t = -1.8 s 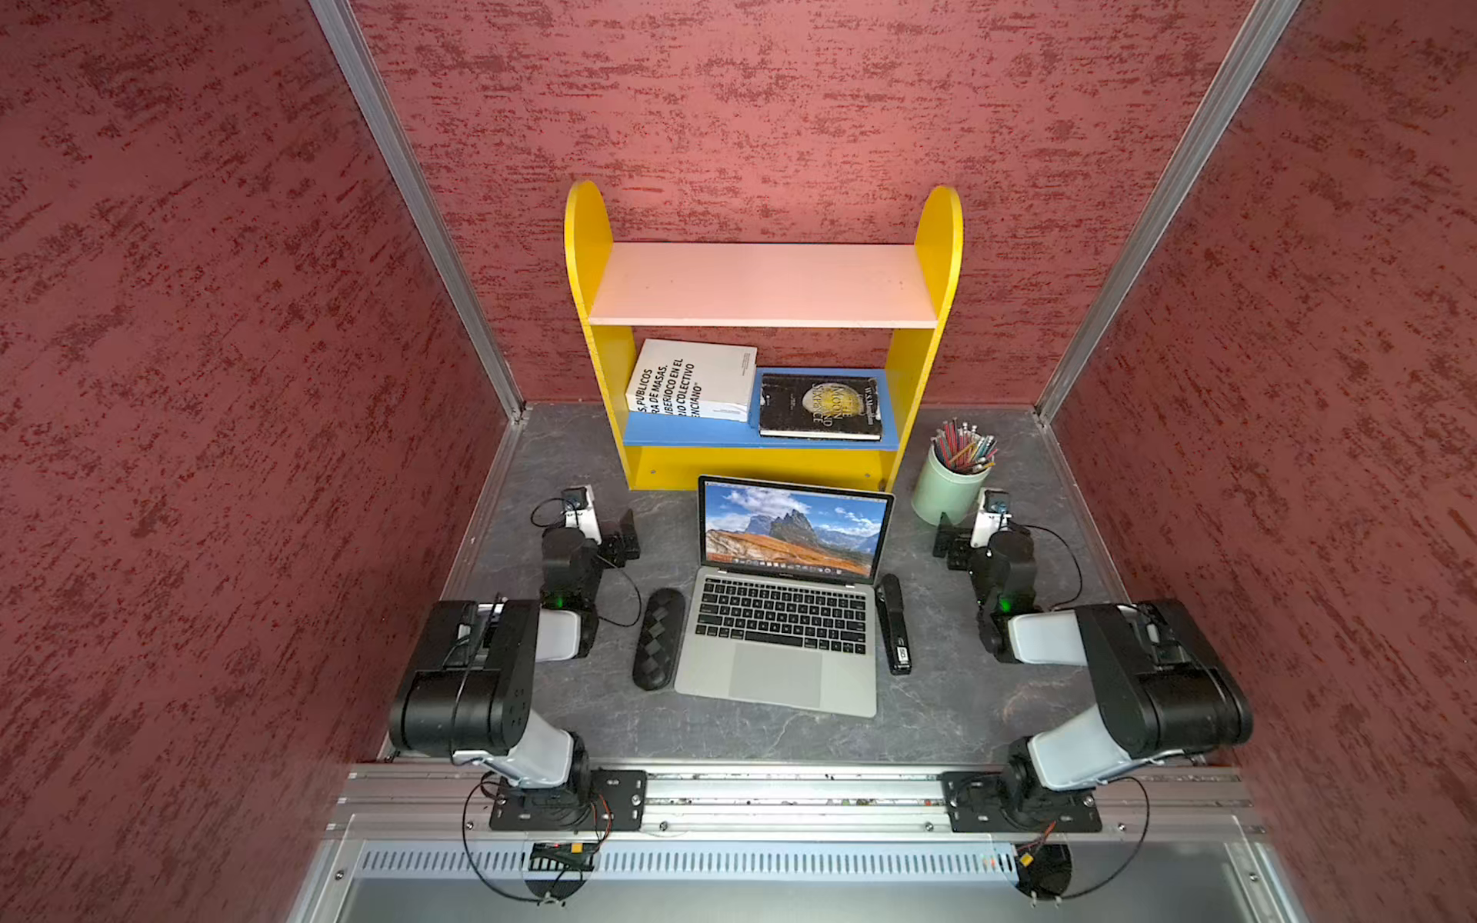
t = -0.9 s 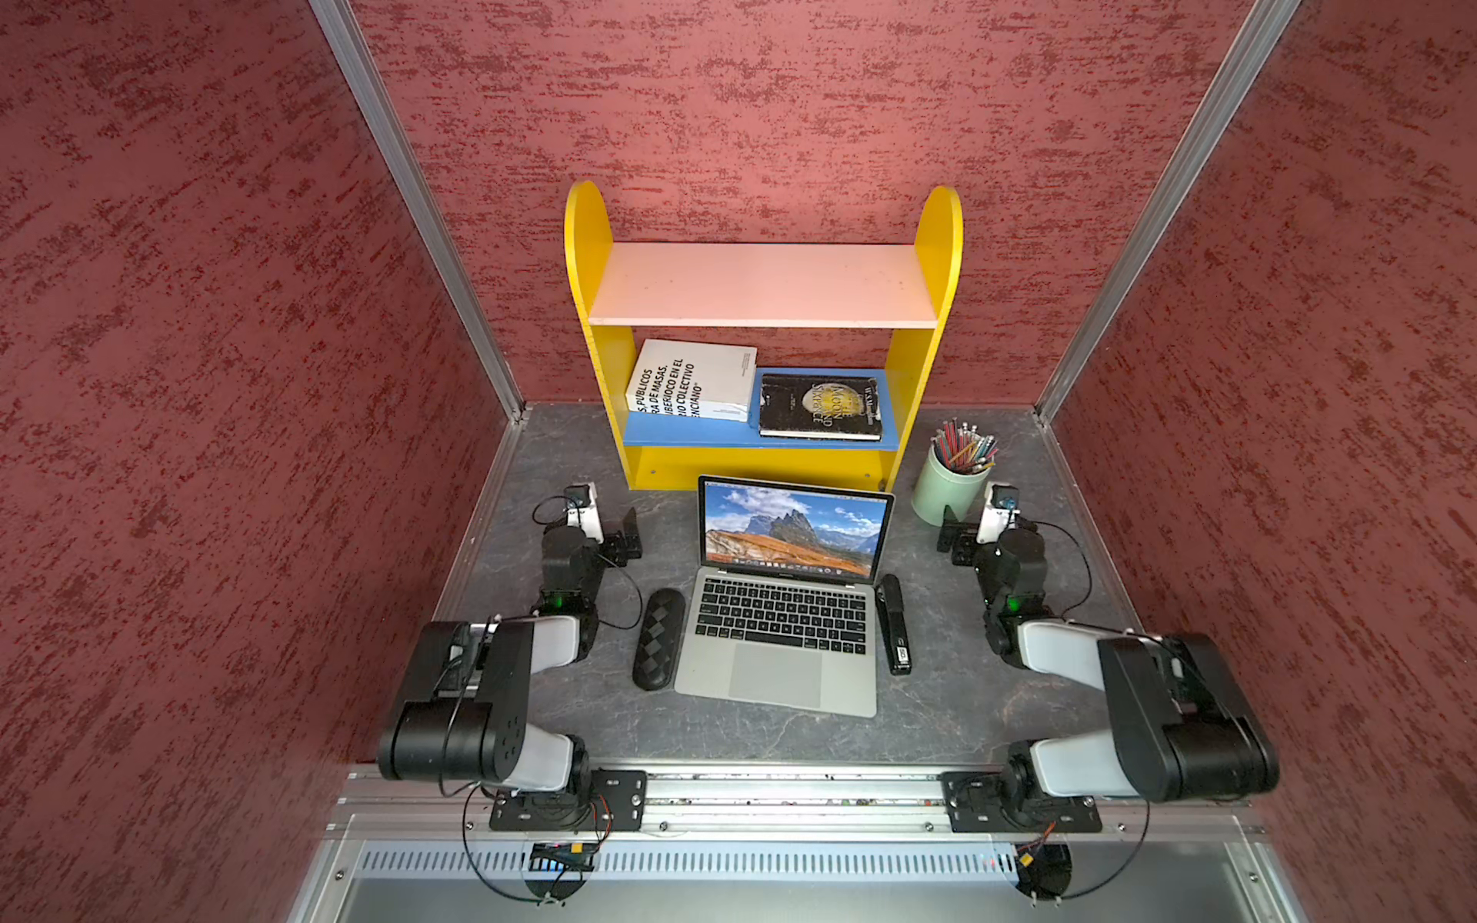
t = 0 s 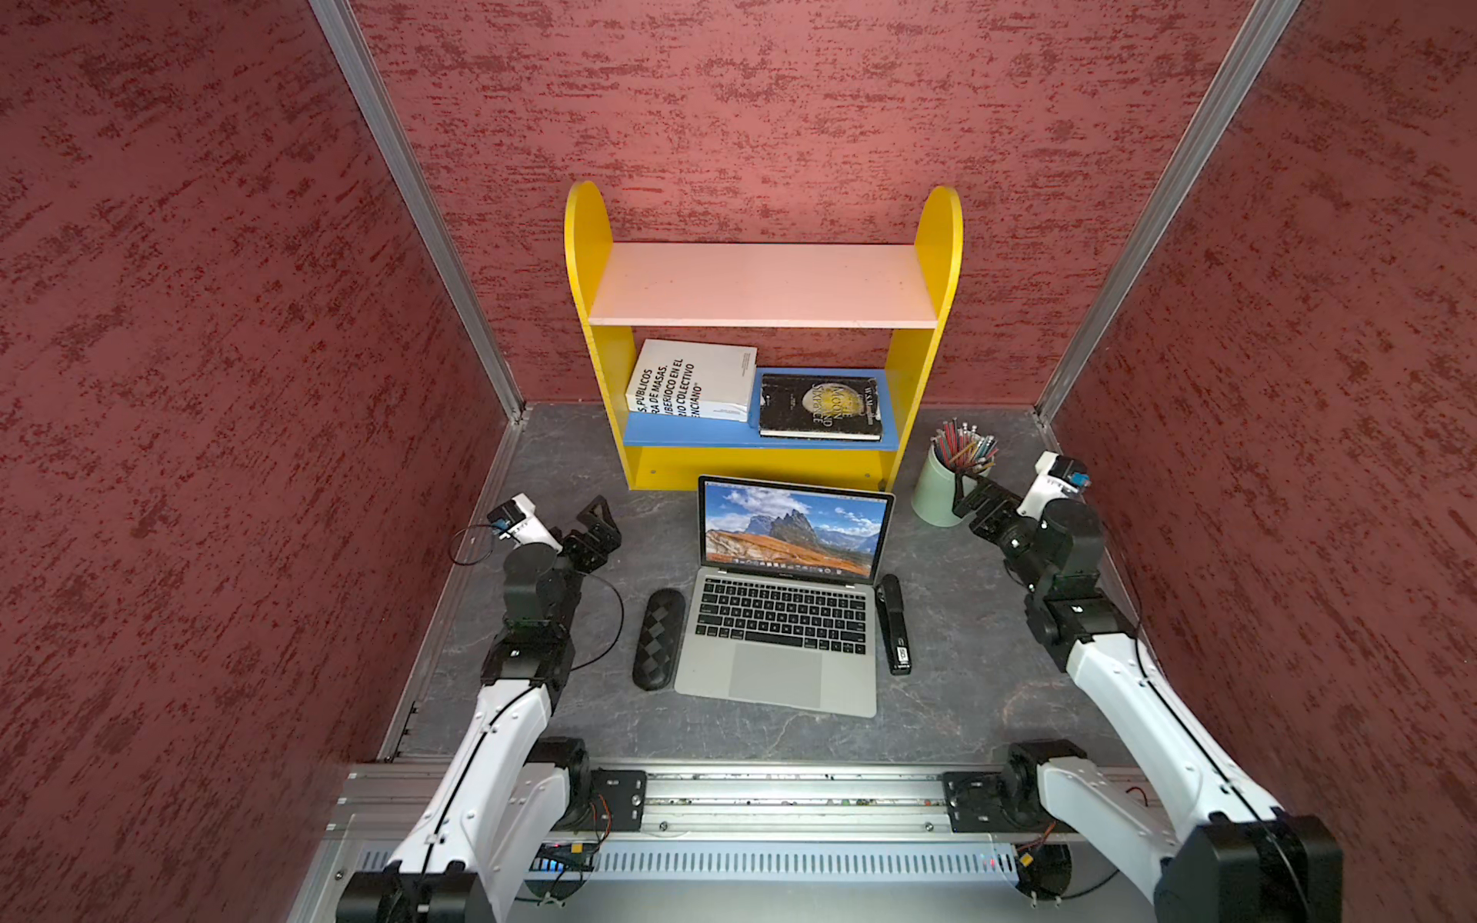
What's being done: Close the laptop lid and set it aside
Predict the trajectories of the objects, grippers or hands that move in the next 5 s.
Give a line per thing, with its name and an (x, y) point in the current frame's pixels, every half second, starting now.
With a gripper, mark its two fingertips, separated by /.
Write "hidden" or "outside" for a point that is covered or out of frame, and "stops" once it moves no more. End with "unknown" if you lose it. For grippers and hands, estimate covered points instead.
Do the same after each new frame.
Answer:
robot's left gripper: (558, 528)/(602, 499) (572, 538)/(609, 508) (576, 548)/(612, 517) (569, 550)/(604, 519) stops
robot's right gripper: (960, 471)/(1001, 494) (921, 442)/(950, 462) (845, 425)/(875, 442) (784, 434)/(820, 449) (770, 450)/(811, 462) (763, 467)/(805, 476) (759, 472)/(799, 481) (758, 482)/(798, 490) (755, 491)/(795, 497) (749, 505)/(790, 508) (744, 520)/(785, 520)

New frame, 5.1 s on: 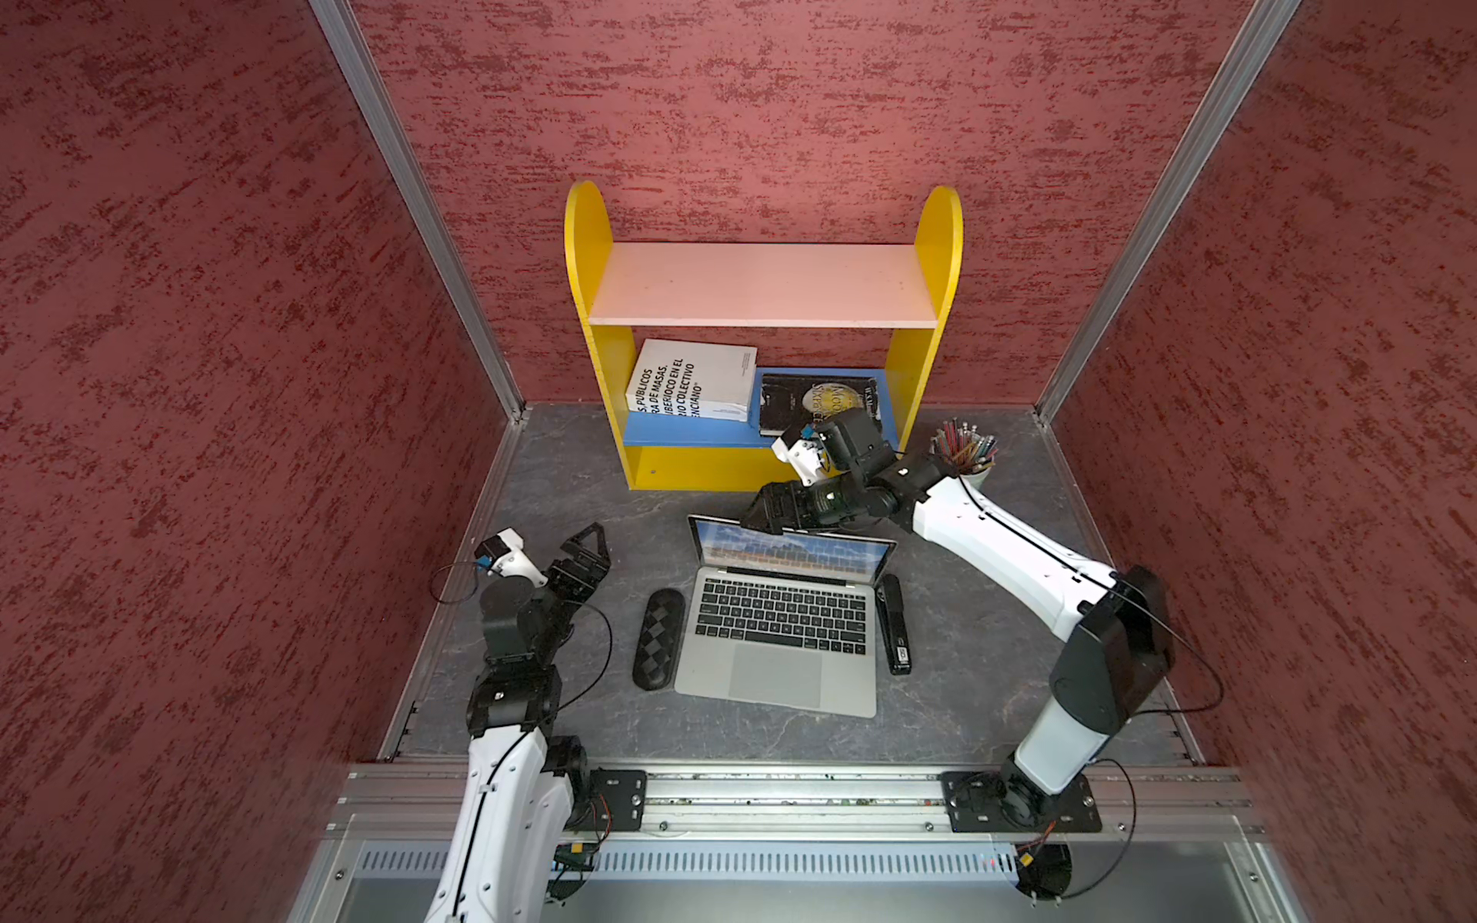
robot's right gripper: (742, 523)/(783, 523) (738, 538)/(779, 537) (736, 548)/(777, 546) (729, 561)/(771, 558) (728, 574)/(770, 570) (727, 578)/(770, 572) (731, 582)/(774, 573) (730, 593)/(773, 583) (728, 603)/(771, 593) (725, 615)/(768, 603) (729, 627)/(772, 616)

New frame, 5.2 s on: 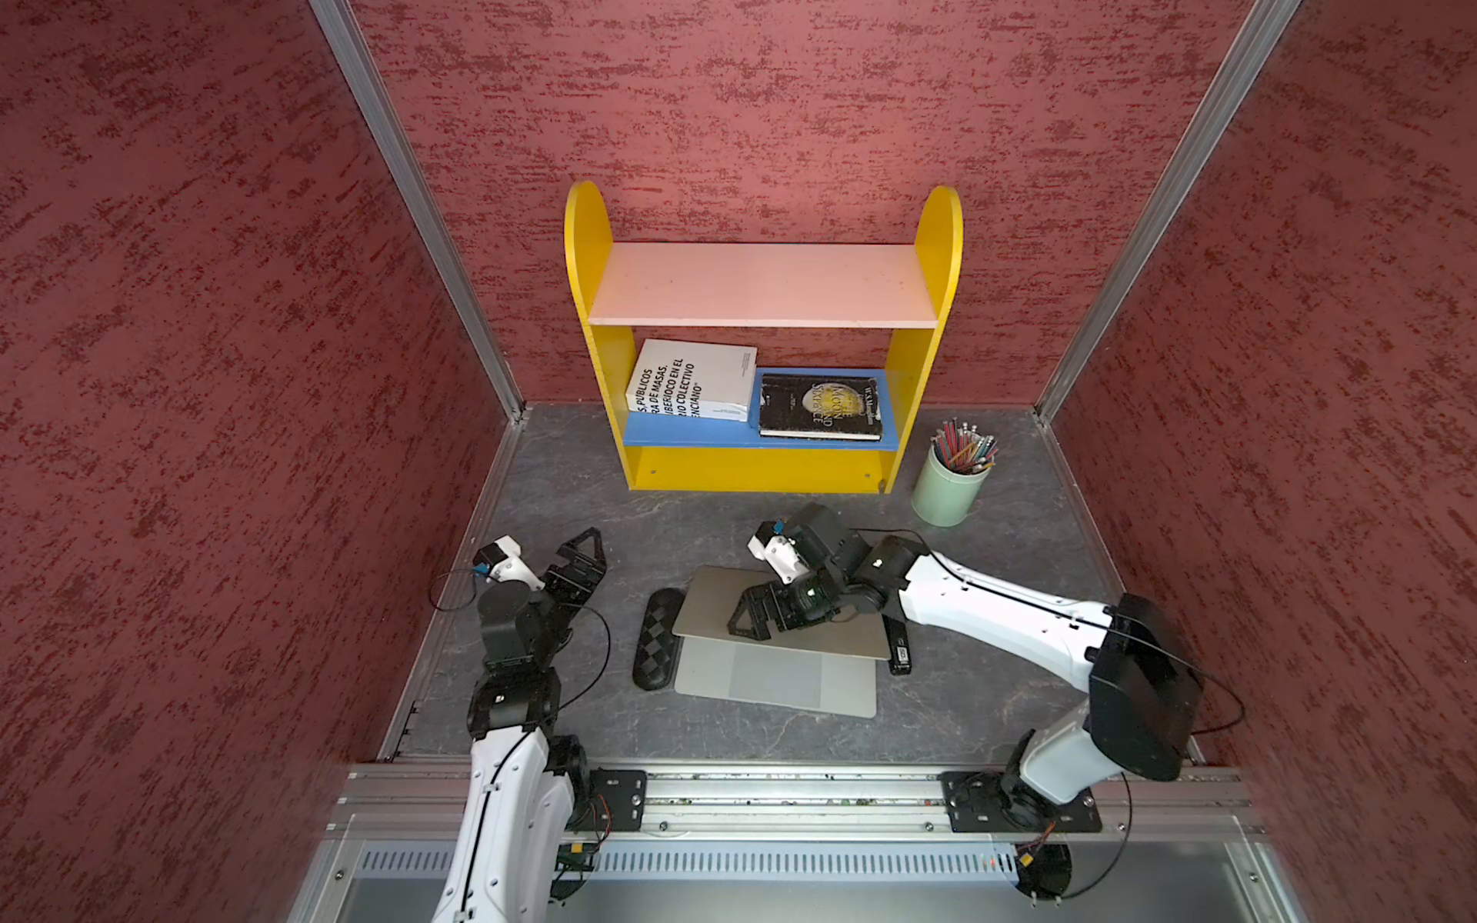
robot's left gripper: (570, 566)/(596, 531) (570, 566)/(596, 531) (572, 568)/(597, 532) (576, 568)/(600, 533) (585, 562)/(610, 527) (665, 571)/(703, 552) (699, 626)/(748, 620) (696, 651)/(748, 645) (684, 657)/(739, 653) stops
robot's right gripper: (730, 630)/(774, 619) (730, 637)/(774, 627) (729, 648)/(773, 638) (733, 662)/(777, 654) (742, 661)/(787, 652) (776, 650)/(825, 642) (814, 666)/(864, 667) (831, 679)/(881, 685) stops

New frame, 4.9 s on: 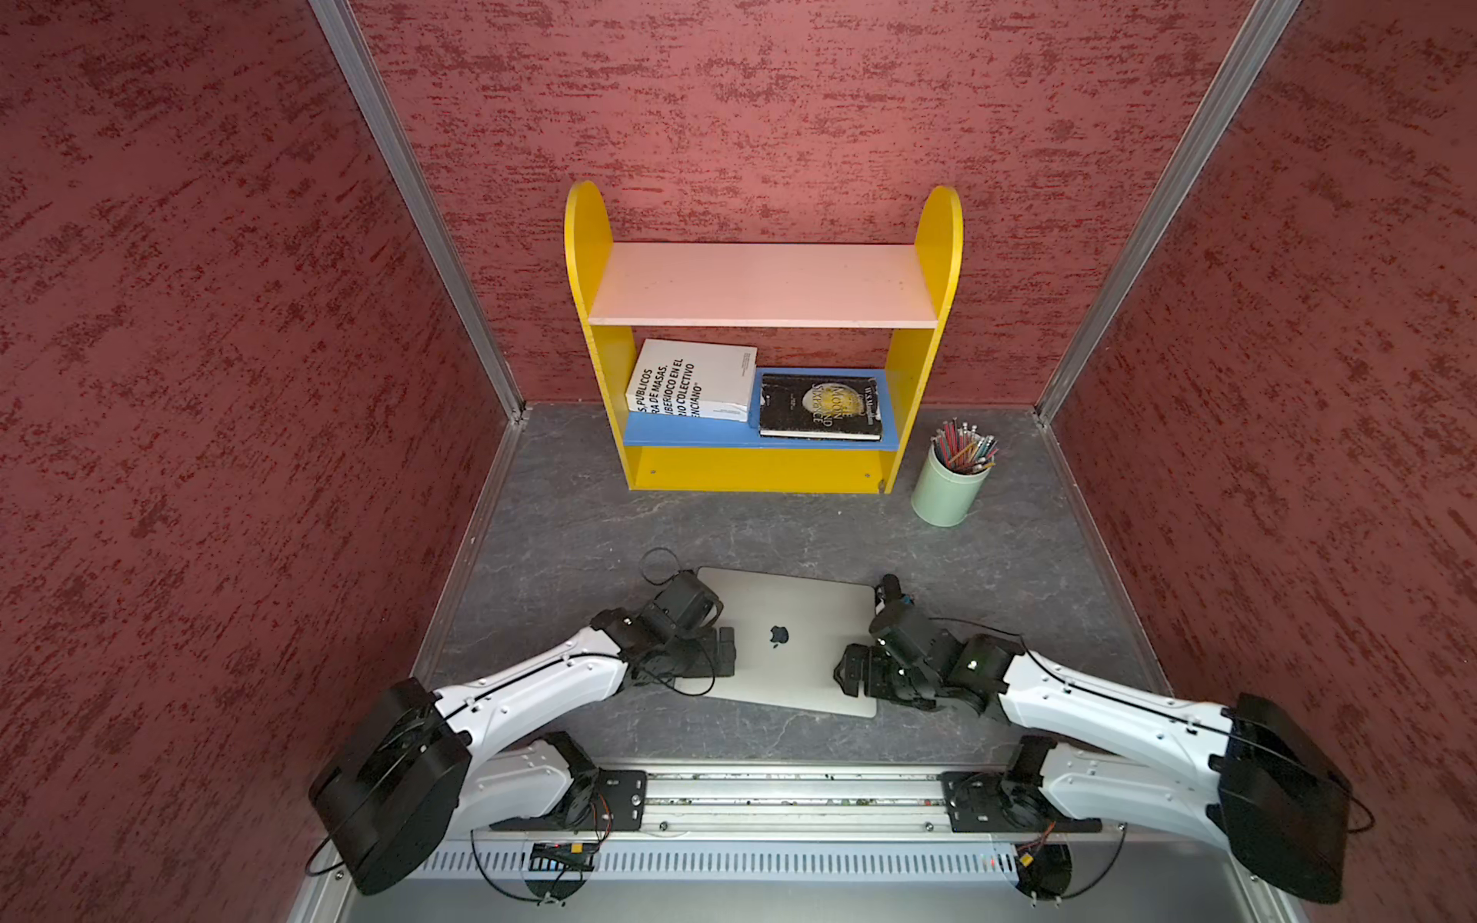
silver laptop: (780, 641) (780, 641) (778, 637) (776, 635) (775, 635) (778, 637) (766, 623) (771, 616) (775, 605) (777, 584) (773, 565)
robot's left gripper: (678, 658)/(733, 656) (678, 663)/(734, 660) (681, 659)/(735, 656) (681, 659)/(729, 650) (682, 658)/(726, 648) (683, 665)/(722, 653) (699, 662)/(729, 649) (707, 654)/(727, 643) (722, 627)/(729, 621) (723, 611)/(727, 607) (719, 602)/(722, 597)
robot's right gripper: (836, 675)/(888, 685) (829, 673)/(879, 683) (825, 661)/(871, 675) (826, 656)/(868, 673) (829, 654)/(867, 672) (833, 654)/(868, 671) (828, 645)/(858, 662) (836, 636)/(862, 652) (842, 635)/(862, 653) (853, 614)/(866, 631) (859, 589)/(867, 605)

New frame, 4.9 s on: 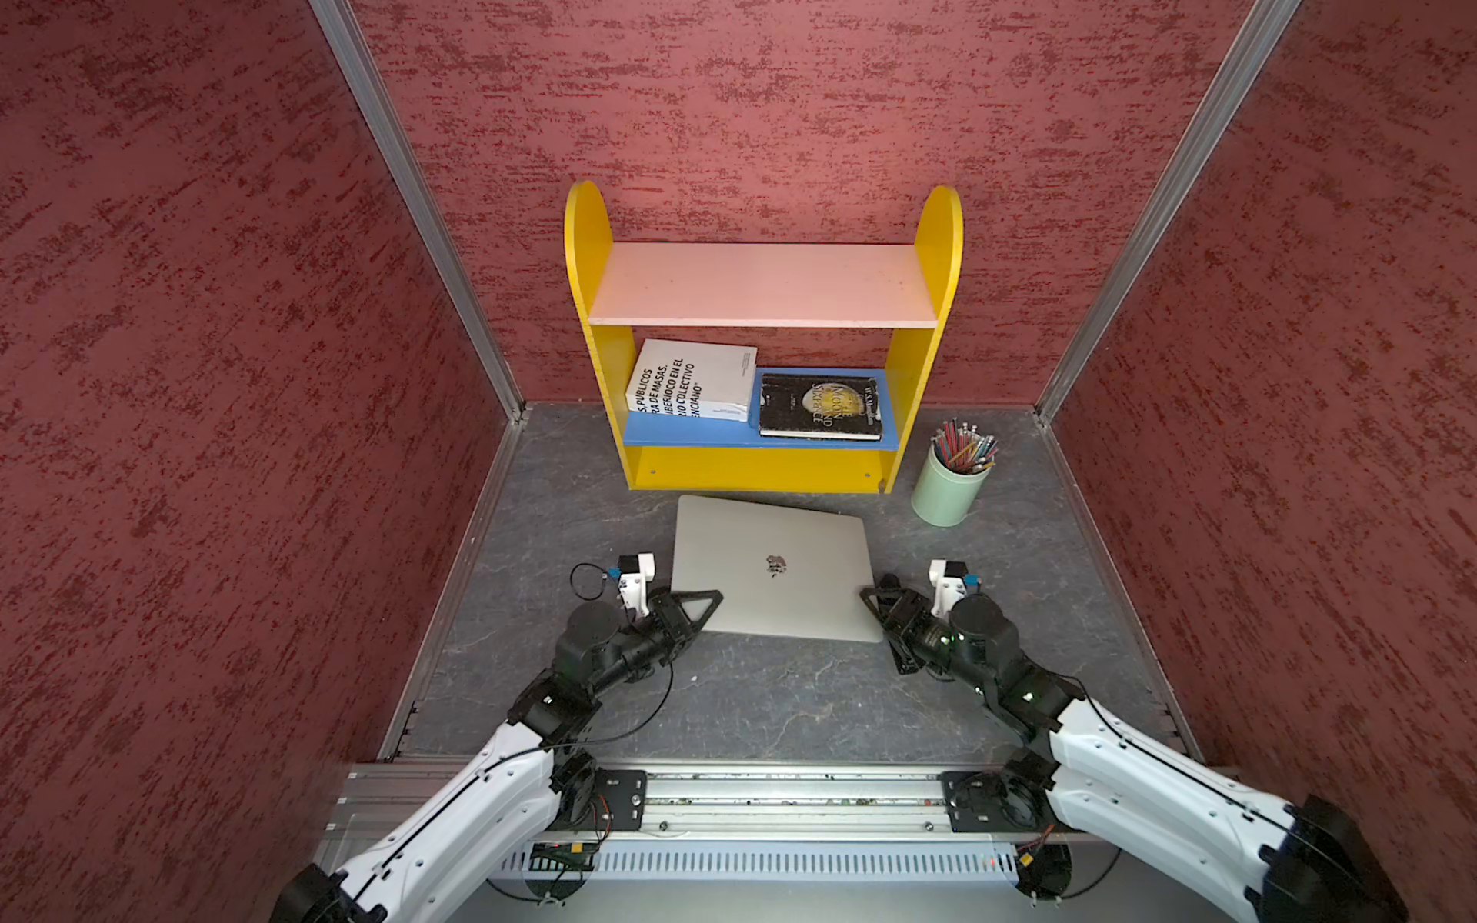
silver laptop: (773, 568) (775, 548) (781, 517) (786, 491) (786, 466) (780, 432) (779, 399) (776, 373) (775, 354) (775, 334) (776, 318)
robot's left gripper: (720, 603)/(723, 599) (717, 590)/(718, 585) (721, 561)/(721, 556) (723, 532)/(723, 527) (719, 511)/(719, 506) (712, 478)/(712, 473) (710, 443)/(710, 437) (707, 416)/(707, 409) (709, 392)/(709, 385) (712, 370)/(712, 363) (712, 353)/(712, 345)
robot's right gripper: (858, 594)/(867, 610) (857, 570)/(860, 582) (848, 548)/(848, 555) (849, 534)/(848, 539) (845, 516)/(844, 520) (840, 482)/(840, 487) (839, 450)/(839, 455) (833, 420)/(833, 425) (831, 395)/(831, 401) (830, 372)/(831, 378) (829, 355)/(829, 363)

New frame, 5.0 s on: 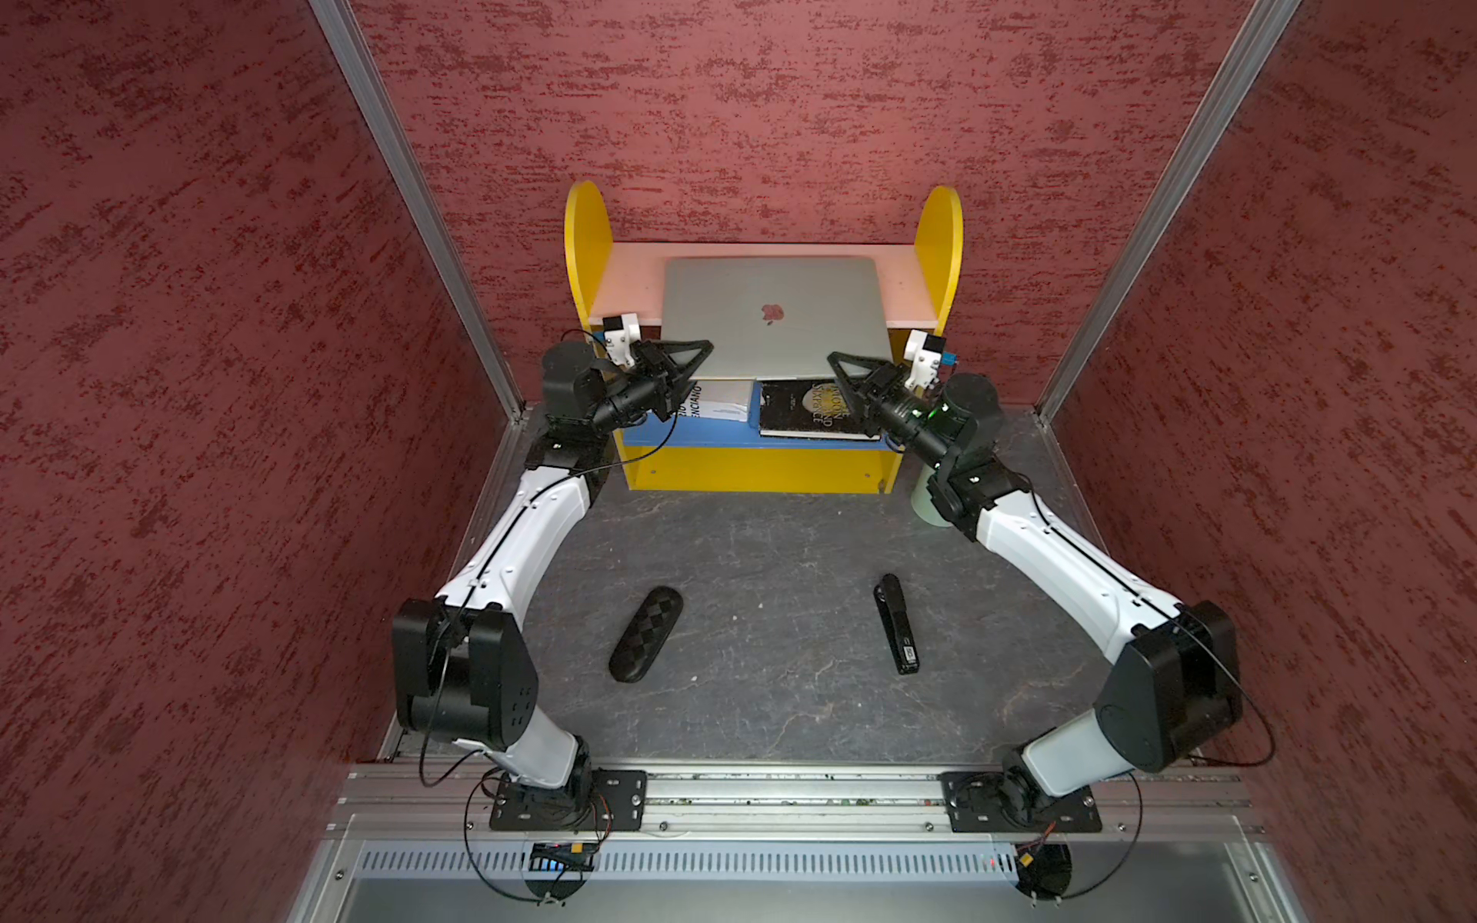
robot's left gripper: (712, 354)/(712, 346) (712, 337)/(714, 324) (708, 335)/(713, 304) (705, 343)/(713, 303) (705, 353)/(714, 313) (703, 364)/(712, 327) (703, 367)/(712, 342) (707, 369)/(710, 362) (716, 377)/(716, 377) (730, 377)/(731, 376) (725, 371)/(726, 370)
robot's right gripper: (829, 356)/(829, 364) (820, 341)/(820, 352) (811, 334)/(812, 351) (809, 332)/(812, 355) (807, 336)/(809, 361) (816, 348)/(819, 371) (813, 360)/(815, 374) (812, 368)/(812, 373) (803, 377)/(804, 379) (784, 385)/(786, 385) (789, 380)/(791, 381)

